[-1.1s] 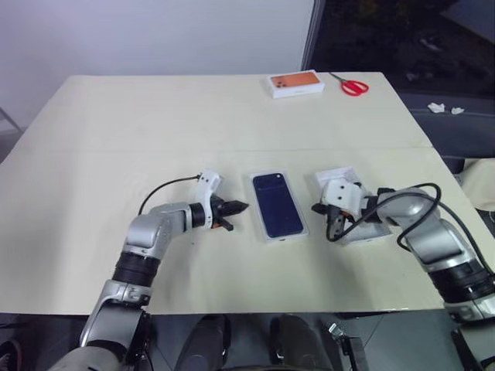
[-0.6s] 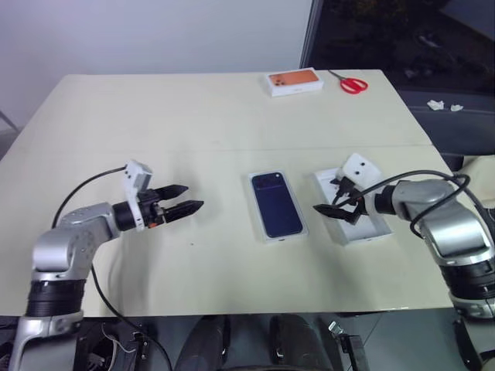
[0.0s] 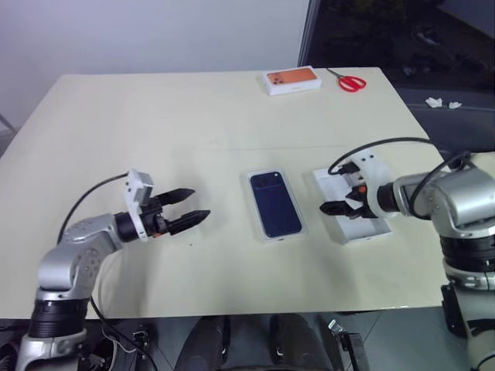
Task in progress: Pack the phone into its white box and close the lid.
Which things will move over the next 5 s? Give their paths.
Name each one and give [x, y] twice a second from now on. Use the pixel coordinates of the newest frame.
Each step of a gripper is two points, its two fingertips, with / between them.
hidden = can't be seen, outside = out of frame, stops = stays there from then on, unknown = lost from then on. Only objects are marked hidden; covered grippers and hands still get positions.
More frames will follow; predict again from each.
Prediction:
white phone box lid: [352, 206] [352, 206] [336, 185] [305, 152] [251, 159] [220, 201] [232, 201] [250, 196] [248, 197] [261, 199] [261, 199]
left gripper: [210, 211]/[195, 191] [217, 213]/[200, 193] [216, 211]/[199, 191] [213, 207]/[196, 188] [205, 197]/[189, 183] [205, 191]/[194, 182] [220, 202]/[218, 200] [232, 207]/[230, 205] [243, 204]/[241, 202] [262, 202]/[260, 199] [221, 201]/[219, 199]
right gripper: [319, 208]/[343, 196] [312, 223]/[319, 220] [307, 200]/[311, 199] [291, 161]/[295, 162] [248, 159]/[253, 163] [219, 202]/[225, 206] [231, 203]/[236, 207] [256, 191]/[261, 196] [271, 180]/[280, 180] [296, 180]/[311, 168] [292, 178]/[295, 176]

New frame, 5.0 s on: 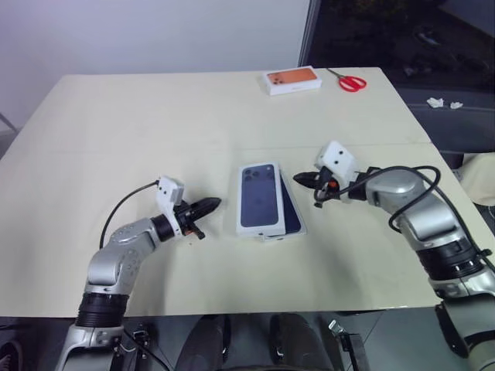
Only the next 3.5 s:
white phone box lid: [261, 199] [268, 199] [273, 202] [276, 203] [278, 203] [280, 202] [282, 203] [284, 204]
left gripper: [221, 201]/[219, 199] [244, 211]/[242, 209] [253, 218]/[251, 215] [258, 221]/[256, 219] [260, 219]/[258, 217] [263, 209]/[261, 207] [266, 195]/[264, 192] [270, 180]/[268, 178]
right gripper: [292, 178]/[295, 176] [286, 183]/[288, 182] [293, 192]/[295, 191] [299, 201]/[301, 200] [301, 200]/[304, 198] [302, 196]/[304, 195] [298, 188]/[300, 187] [294, 180]/[296, 179]

